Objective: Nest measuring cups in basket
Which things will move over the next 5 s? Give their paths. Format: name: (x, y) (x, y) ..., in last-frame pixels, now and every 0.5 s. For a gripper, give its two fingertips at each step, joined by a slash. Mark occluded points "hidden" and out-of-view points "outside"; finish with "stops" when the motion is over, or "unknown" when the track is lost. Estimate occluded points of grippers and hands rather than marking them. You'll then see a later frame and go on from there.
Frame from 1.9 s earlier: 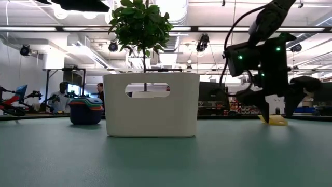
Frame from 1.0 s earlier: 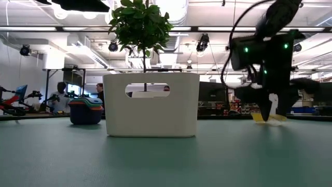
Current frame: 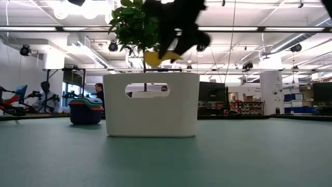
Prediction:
yellow measuring cup: (159, 58) (125, 67) (100, 75) (90, 84) (92, 86) (91, 93) (91, 101) stops
robot's left gripper: outside outside outside outside outside outside outside (107, 23)/(107, 23) (119, 60)/(119, 60) (114, 93)/(114, 93) (111, 99)/(111, 99)
robot's right gripper: (166, 56)/(174, 59) (127, 62)/(135, 65) (112, 72)/(120, 74) (101, 81)/(109, 83) (102, 83)/(110, 85) (102, 83)/(113, 85) (135, 37)/(139, 38) (168, 39)/(168, 39) (187, 24)/(187, 24) (199, 14)/(199, 14) (199, 16)/(199, 16)

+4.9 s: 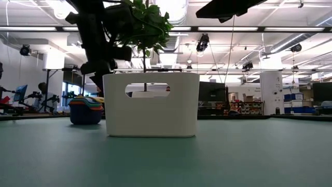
robot's left gripper: (111, 98)/(111, 98) (108, 99)/(108, 99) (110, 94)/(110, 94) (107, 97)/(107, 97) (107, 99)/(107, 99) (106, 99)/(106, 99) (104, 99)/(104, 99) (108, 96)/(108, 96) (81, 90)/(81, 90) (83, 103)/(83, 103) (86, 102)/(86, 102)

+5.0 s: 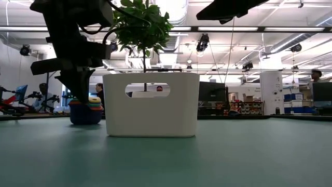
robot's left gripper: (86, 102)/(86, 102) (88, 71)/(88, 71) (84, 85)/(84, 85) (84, 88)/(83, 88) (87, 87)/(79, 90) (85, 91)/(75, 95) (86, 94)/(75, 98) (89, 92)/(76, 99) (89, 92)/(76, 99) (85, 98)/(73, 105) (83, 105)/(72, 111)

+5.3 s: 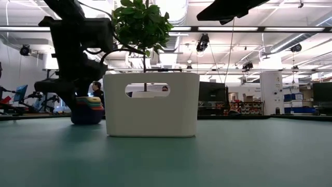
yellow measuring cup: (88, 100) (91, 100) (91, 95) (109, 56) (124, 44) (138, 50) (152, 56) (156, 75) (155, 79) (154, 86) (155, 89)
stack of colorful nested measuring cups: (87, 111) (89, 111) (88, 106) (106, 72) (121, 63) (136, 69) (151, 76) (153, 95) (152, 99) (151, 106) (151, 109)
robot's left gripper: (82, 107)/(74, 112) (80, 108)/(76, 111) (82, 100)/(79, 102) (92, 81)/(88, 82) (122, 50)/(117, 51) (142, 50)/(136, 51) (144, 71)/(137, 73) (145, 85)/(139, 88) (148, 88)/(142, 91) (146, 94)/(140, 97) (150, 93)/(139, 97)

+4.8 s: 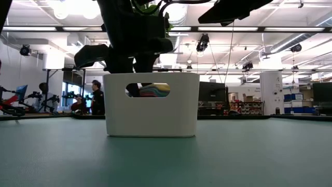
robot's left gripper: (148, 94)/(140, 97) (147, 87)/(135, 92) (141, 48)/(131, 49) (122, 22)/(118, 21) (101, 23)/(99, 23) (92, 28)/(91, 27) (87, 23)/(86, 22) (90, 32)/(90, 31) stops
robot's right gripper: (202, 21)/(202, 21) (202, 22)/(202, 22) (204, 24)/(204, 24) (220, 34)/(220, 34) (245, 44)/(245, 44) (258, 44)/(258, 44) (264, 37)/(264, 37) (265, 41)/(265, 41) (260, 49)/(260, 49) stops

